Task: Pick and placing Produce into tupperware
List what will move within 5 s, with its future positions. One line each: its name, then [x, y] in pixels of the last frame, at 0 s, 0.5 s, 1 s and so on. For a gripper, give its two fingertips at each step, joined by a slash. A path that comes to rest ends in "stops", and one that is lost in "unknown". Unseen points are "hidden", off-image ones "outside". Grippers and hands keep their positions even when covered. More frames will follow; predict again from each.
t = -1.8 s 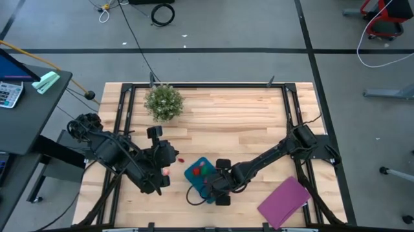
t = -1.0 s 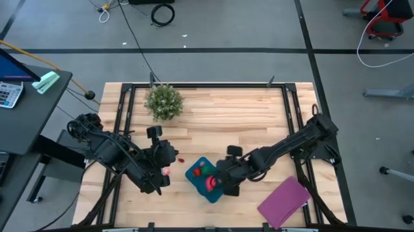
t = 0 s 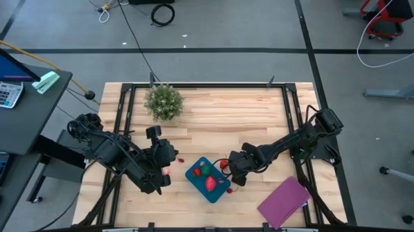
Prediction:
round red fruit: [224, 165] [224, 165] hidden hidden [224, 165] [224, 165] [224, 165] [224, 165] [224, 165] [221, 164] [211, 155]
robot's right gripper: [235, 169]/[237, 161] [236, 168]/[239, 162] [225, 169]/[226, 167] [210, 177]/[210, 175] [212, 181]/[213, 174] [225, 162]/[228, 155] [224, 155]/[228, 150] [223, 158]/[227, 153] [224, 156]/[224, 155] [218, 156]/[218, 156] [209, 150]/[209, 150]

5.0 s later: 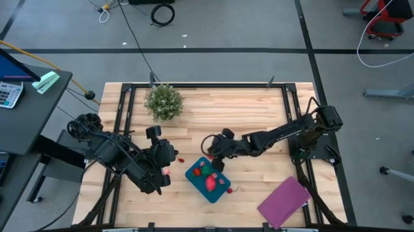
round red fruit: [211, 155] [213, 168] [216, 181] [216, 184] [217, 184] [217, 184] [217, 184] [217, 184] [217, 184] [217, 184] hidden
robot's right gripper: [209, 150]/[209, 150] [208, 171]/[208, 171] [220, 178]/[221, 174] [232, 200]/[233, 194] [230, 195]/[231, 186] [229, 195]/[230, 188] [231, 195]/[231, 194] [232, 198]/[232, 191] [230, 196]/[231, 188] [231, 192]/[231, 191] [236, 177]/[236, 177]

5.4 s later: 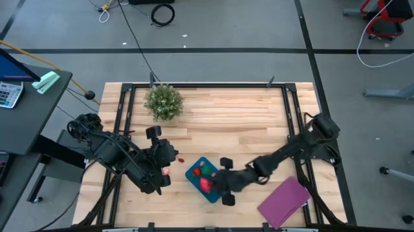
teal plastic container: [208, 180] [208, 180] [208, 180] [208, 180] [208, 180] [208, 180] [214, 181] [217, 183] [216, 181] [213, 178] [210, 175]
pink dragon fruit: [205, 184] [205, 184] [205, 184] [205, 184] [205, 184] [205, 184] [210, 186] [217, 188] [216, 188] [212, 184] [208, 181]
red strawberry: [197, 171] [197, 171] [197, 171] [197, 171] [197, 171] [197, 171] [202, 174] [207, 175] [206, 172] [201, 170] [197, 167]
green toy vegetable: [206, 170] [206, 170] [206, 170] [206, 170] [206, 170] [206, 170] [212, 172] [218, 175] [216, 174] [211, 170] [207, 166]
small pink fruit: [202, 164] [202, 164] [202, 164] [202, 164] [202, 164] [202, 164] [207, 165] [212, 168] [210, 167] [205, 164] [200, 161]
small pink fruit: hidden hidden hidden hidden hidden hidden [230, 186] [235, 187] [233, 184] [228, 179] [224, 174]
small pink fruit: [214, 175] hidden hidden hidden hidden hidden [220, 176] [226, 178] [224, 177] [219, 173] [214, 169]
round red fruit: hidden hidden hidden hidden hidden hidden [222, 185] [228, 186] [226, 183] [222, 179] [217, 175]
red cherry with stem: hidden hidden hidden hidden hidden hidden [216, 181] [221, 183] [220, 181] [215, 177] [210, 173]
small pink fruit: [166, 171] hidden hidden hidden hidden hidden hidden [207, 170] [205, 172] [201, 174] [197, 176]
robot's left gripper: [178, 152]/[178, 152] [176, 153]/[176, 154] [161, 156]/[162, 160] [161, 166]/[161, 174] [164, 168]/[165, 176] [173, 170]/[173, 170] [182, 174]/[182, 174] [195, 174]/[195, 174] [207, 172]/[207, 177] [198, 167]/[199, 174] [188, 162]/[188, 168]
robot's right gripper: [211, 186]/[211, 185] [208, 183]/[208, 177] [209, 184]/[208, 176] [209, 184]/[208, 177] [209, 184]/[208, 177] [209, 184]/[208, 177] [220, 177]/[220, 169] [224, 176]/[224, 168] stops

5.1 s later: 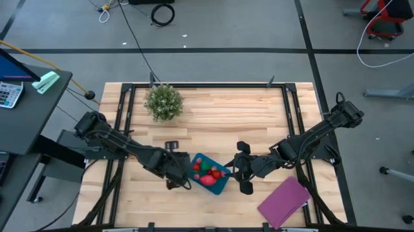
robot's left gripper: [180, 160]/[180, 165] [174, 159]/[175, 164] [180, 157]/[180, 162] [180, 158]/[181, 163] [181, 159]/[182, 164] [181, 160]/[181, 163] [181, 160]/[181, 161] [181, 160]/[181, 165] [170, 157]/[170, 164] [175, 159]/[175, 164] [182, 163]/[182, 163]

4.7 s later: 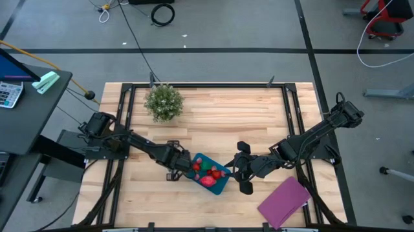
robot's left gripper: [177, 160]/[177, 161] [183, 156]/[183, 157] [200, 171]/[200, 172] [199, 166]/[199, 173] [179, 133]/[180, 139] [130, 90]/[134, 96] [153, 126]/[156, 129] [164, 124]/[165, 129] [170, 115]/[170, 121] [172, 114]/[173, 119] [168, 120]/[167, 126]
robot's right gripper: [224, 175]/[224, 167] [224, 175]/[224, 167] [225, 175]/[224, 167] [225, 175]/[224, 167] [253, 160]/[252, 152] [267, 147]/[266, 139] [269, 146]/[267, 139] [283, 156]/[277, 149] [275, 154]/[270, 147] [268, 145]/[264, 139] [264, 149]/[260, 143]

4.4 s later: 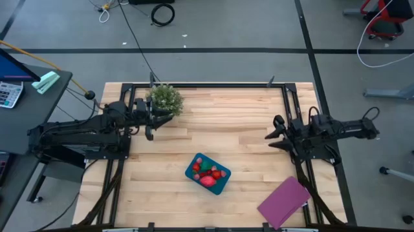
robot's left gripper: [172, 113]/[172, 118] [171, 121]/[170, 127] [163, 124]/[163, 130] [163, 125]/[162, 130] [165, 130]/[165, 135] stops
robot's right gripper: [268, 147]/[265, 140] [266, 148]/[262, 142] [263, 151]/[259, 145] [261, 150]/[257, 144] [257, 148]/[255, 142] stops

